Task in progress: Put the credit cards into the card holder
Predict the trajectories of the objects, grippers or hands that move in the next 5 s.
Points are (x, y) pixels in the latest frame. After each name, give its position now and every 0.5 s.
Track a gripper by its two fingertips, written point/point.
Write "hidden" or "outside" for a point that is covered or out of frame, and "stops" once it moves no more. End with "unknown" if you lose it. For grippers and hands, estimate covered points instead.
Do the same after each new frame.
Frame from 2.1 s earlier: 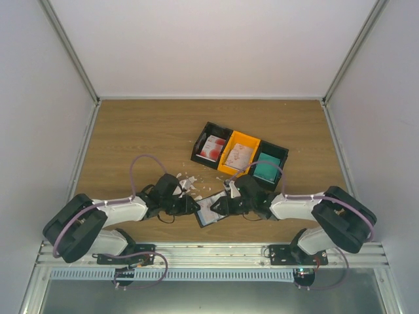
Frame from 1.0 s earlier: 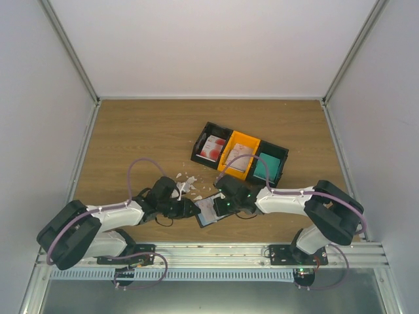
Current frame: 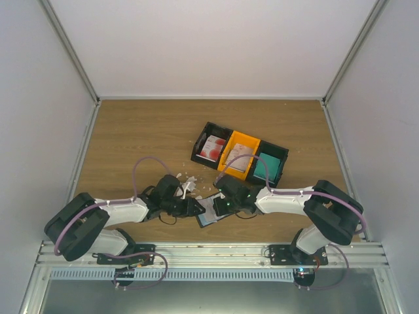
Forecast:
white card with pink pattern: (209, 209) (209, 209) (209, 209) (209, 209) (209, 209) (208, 209) (208, 209) (214, 206) (218, 205) stops
robot's left gripper: (200, 211)/(205, 211) (198, 213)/(202, 212) (200, 213)/(204, 212) (199, 212)/(202, 212) (197, 212)/(201, 211) (196, 213)/(201, 212) (198, 212)/(203, 212) (205, 207)/(211, 206) (214, 200)/(223, 200) (206, 188)/(217, 188) (197, 196)/(208, 195)
robot's right gripper: (214, 207)/(215, 207) (213, 207)/(214, 207) (213, 207)/(213, 207) (213, 207)/(213, 207) (213, 207)/(213, 207) (212, 207)/(213, 207) (211, 207)/(211, 206) (214, 204)/(217, 203) (239, 175)/(249, 174) (225, 161)/(240, 155) (223, 171)/(234, 163)

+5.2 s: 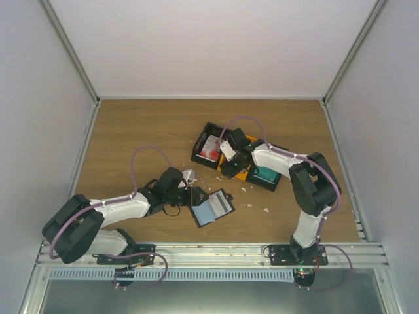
white card with pink pattern: hidden hidden hidden hidden hidden hidden hidden hidden hidden (238, 161) (243, 149)
robot's left gripper: (197, 196)/(208, 196) (197, 197)/(208, 196) (197, 197)/(208, 197) (203, 188)/(214, 187) (204, 188)/(214, 186) (203, 188)/(214, 186) (203, 187)/(214, 186) (203, 188)/(214, 187) (204, 187)/(215, 185) (207, 182)/(218, 181) (220, 165)/(232, 164)
robot's right gripper: (223, 173)/(233, 165) (223, 171)/(231, 165) (224, 172)/(233, 166) (224, 173)/(231, 167) (224, 171)/(230, 167) (225, 171)/(230, 167) (226, 170)/(231, 167) (225, 173)/(231, 168) (227, 167)/(228, 166) (233, 160)/(234, 160) (243, 142)/(243, 142)

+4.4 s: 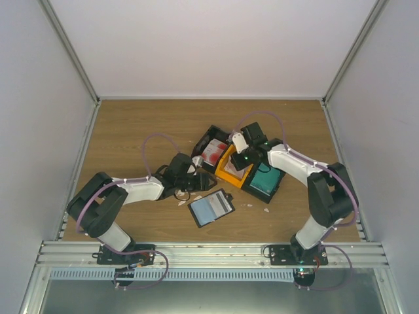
white card with pink pattern: (237, 163) (244, 149) (238, 156) (235, 161) (232, 164) (230, 169) (229, 169) (227, 171) (226, 163) (219, 160) (203, 180)
white card with pink pattern: hidden hidden hidden hidden hidden hidden hidden (228, 171) (228, 163) (229, 157) (229, 169)
robot's left gripper: (206, 184)/(217, 182) (218, 167)/(230, 166) (230, 160)/(237, 158) (233, 158)/(233, 158) (229, 161)/(229, 162) (228, 165)/(228, 165) (227, 165)/(227, 165) (226, 169)/(226, 169) (225, 154)/(226, 155) (217, 149)/(217, 149) (202, 174)/(203, 174)
robot's right gripper: (232, 161)/(233, 161) (242, 142)/(243, 142) (238, 148)/(238, 148) (238, 154)/(239, 154) (241, 154)/(242, 152) (240, 161)/(241, 156) (235, 163)/(235, 161) (232, 170)/(232, 168) (232, 158)/(232, 158) (238, 146)/(238, 146) (233, 165)/(233, 165)

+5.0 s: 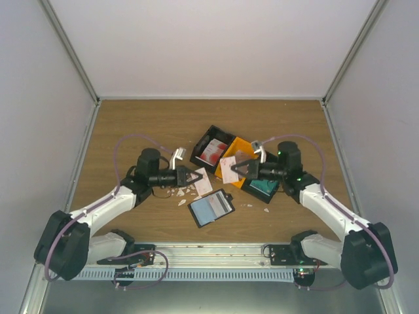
white card with pink pattern: (202, 181) (189, 214) (189, 218) stops
white card with pink pattern: (229, 169) (217, 202) (217, 202) (215, 204) (213, 207) (210, 211) (211, 210) (210, 208) (207, 209) stops
robot's left gripper: (201, 176)/(202, 176) (189, 209)/(190, 209) (189, 215)/(189, 215) stops
robot's right gripper: (232, 168)/(232, 168) (218, 199)/(218, 199) (218, 200)/(218, 200) (215, 200)/(215, 200) (215, 204)/(215, 204) (211, 209)/(213, 209) (211, 207)/(214, 208) (211, 205)/(211, 205) (207, 206)/(208, 206) (207, 206)/(209, 206) (208, 205)/(213, 205)

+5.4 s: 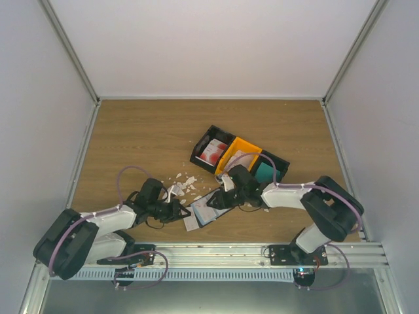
black card holder with clear sleeves: (211, 207) (211, 207) (210, 207) (208, 208) (206, 208) (205, 209) (204, 209) (204, 208) stops
white card with pink pattern: (217, 204) (217, 204) (217, 204) (215, 205) (213, 205) (212, 205) (211, 205) stops
white card with pink pattern: (191, 218) (189, 208) (199, 204) (204, 207) (205, 208) (207, 208) (208, 207) (208, 207) (206, 208) stops
white card with pink pattern: (206, 209) (205, 210) (204, 211) (201, 211) (199, 211) (198, 212) (198, 212) (197, 212) stops
robot's left gripper: (189, 214)/(190, 213) (188, 202)/(189, 202) (199, 199)/(199, 199) (202, 203)/(203, 202) (202, 205)/(202, 204) (205, 203)/(205, 203) (206, 202)/(207, 201) (205, 203)/(210, 200) (202, 204)/(210, 199) (199, 208)/(209, 201) (196, 211)/(206, 204)
robot's right gripper: (207, 204)/(213, 203) (221, 197)/(230, 195) (225, 202)/(235, 200) (223, 208)/(230, 207) (221, 207)/(228, 206) (222, 207)/(226, 206) stops

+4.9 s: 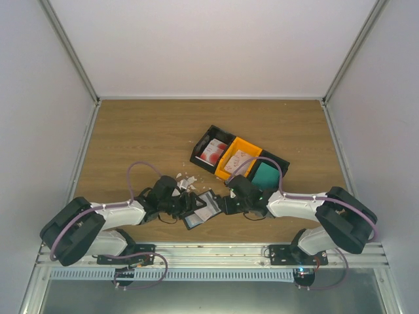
robot's left gripper: (196, 211)/(206, 204) (194, 212)/(202, 206) (195, 213)/(199, 210) (197, 210)/(199, 208) (195, 210)/(197, 209) (199, 211)/(199, 210) (200, 208)/(201, 208) (202, 207)/(205, 206) stops
robot's right gripper: (219, 206)/(224, 206) (219, 207)/(223, 206) (219, 207)/(223, 206) (219, 207)/(223, 206) (219, 207)/(223, 206) (219, 207)/(223, 206) (219, 207)/(222, 206) (219, 207)/(222, 206) (219, 207)/(224, 207) (213, 215)/(224, 211) (200, 218)/(218, 209)

